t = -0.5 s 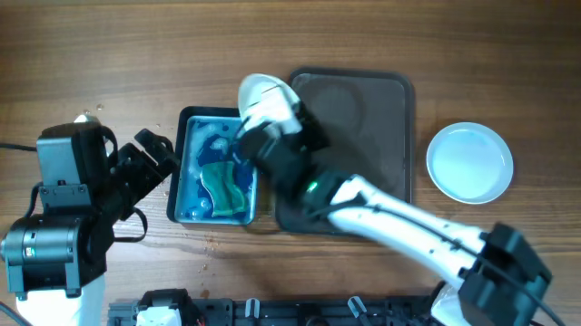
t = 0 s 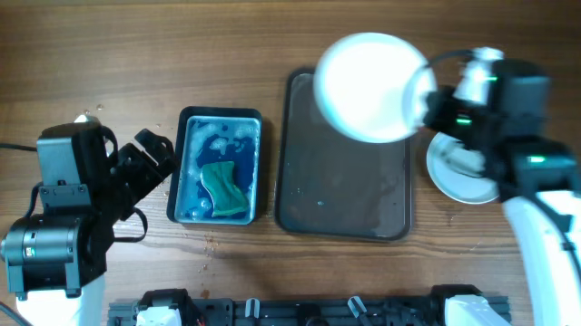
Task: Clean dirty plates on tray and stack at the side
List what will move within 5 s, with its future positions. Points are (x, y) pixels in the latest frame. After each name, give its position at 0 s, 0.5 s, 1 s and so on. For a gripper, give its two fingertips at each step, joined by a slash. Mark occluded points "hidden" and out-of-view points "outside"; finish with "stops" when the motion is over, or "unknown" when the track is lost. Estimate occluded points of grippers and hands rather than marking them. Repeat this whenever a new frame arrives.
white round plate: (374, 88) (408, 114) (443, 141) (470, 162) stops
robot's left gripper: (126, 180)/(167, 144) (126, 179)/(167, 144) (126, 180)/(167, 144) (126, 179)/(168, 144) (127, 179)/(168, 144) (127, 179)/(168, 144) (127, 179)/(168, 144) (127, 179)/(168, 144) (113, 134)/(158, 109) (158, 157)/(202, 161) (179, 173)/(218, 176)
robot's right gripper: (430, 99)/(430, 99) (512, 172)/(512, 172) (484, 148)/(500, 166) (388, 182)/(420, 159) (380, 180)/(424, 140) (384, 189)/(431, 163) (378, 186)/(423, 163) stops

